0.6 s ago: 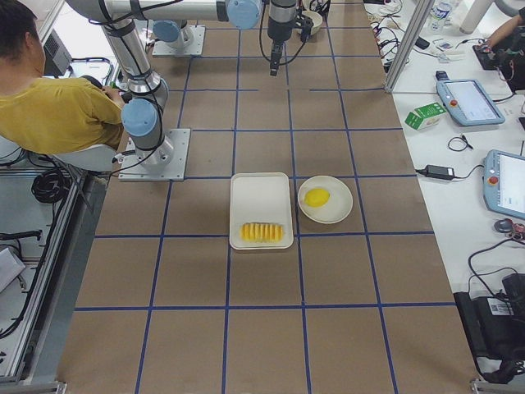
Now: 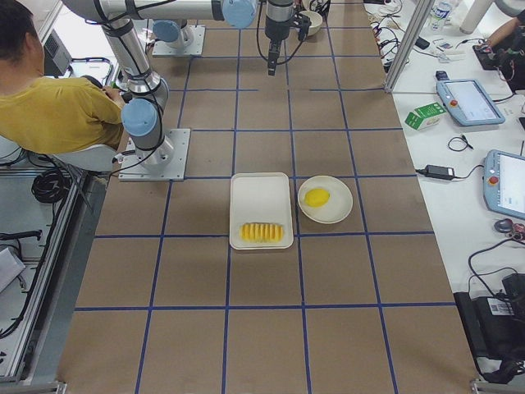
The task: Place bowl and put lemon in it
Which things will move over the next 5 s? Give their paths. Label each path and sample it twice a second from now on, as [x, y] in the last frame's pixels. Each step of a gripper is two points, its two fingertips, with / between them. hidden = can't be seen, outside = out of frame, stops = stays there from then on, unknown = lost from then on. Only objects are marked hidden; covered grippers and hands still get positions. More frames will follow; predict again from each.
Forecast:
yellow lemon: [317, 197] [317, 197] [317, 197] [317, 197] [317, 197] [317, 197] [314, 181] [311, 166] [308, 150] [305, 129] [302, 110]
right gripper: [271, 76]/[272, 70] [291, 116]/[292, 109] [312, 156]/[312, 147] [324, 182]/[324, 172] [327, 193]/[326, 184] [330, 205]/[328, 195] [326, 190]/[325, 180] [323, 174]/[322, 165] [319, 158]/[318, 149] [315, 139]/[315, 129] [312, 120]/[312, 111]
left gripper: outside outside outside outside outside [304, 25]/[304, 20] [305, 24]/[305, 20] [306, 24]/[306, 20] [308, 24]/[308, 21] [303, 39]/[303, 36] [299, 53]/[299, 49]

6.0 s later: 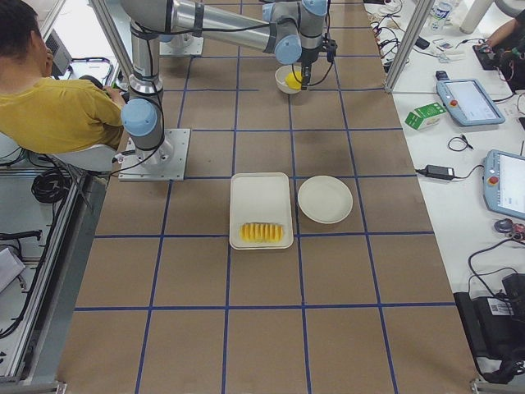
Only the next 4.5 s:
right gripper: [304, 89]/[304, 81] [302, 85]/[302, 77] [299, 80]/[299, 72] [296, 82]/[296, 74] [294, 84]/[294, 77] [293, 84]/[293, 77] [293, 82]/[293, 75] [289, 81]/[289, 74] [281, 80]/[282, 73] [274, 80]/[275, 73]

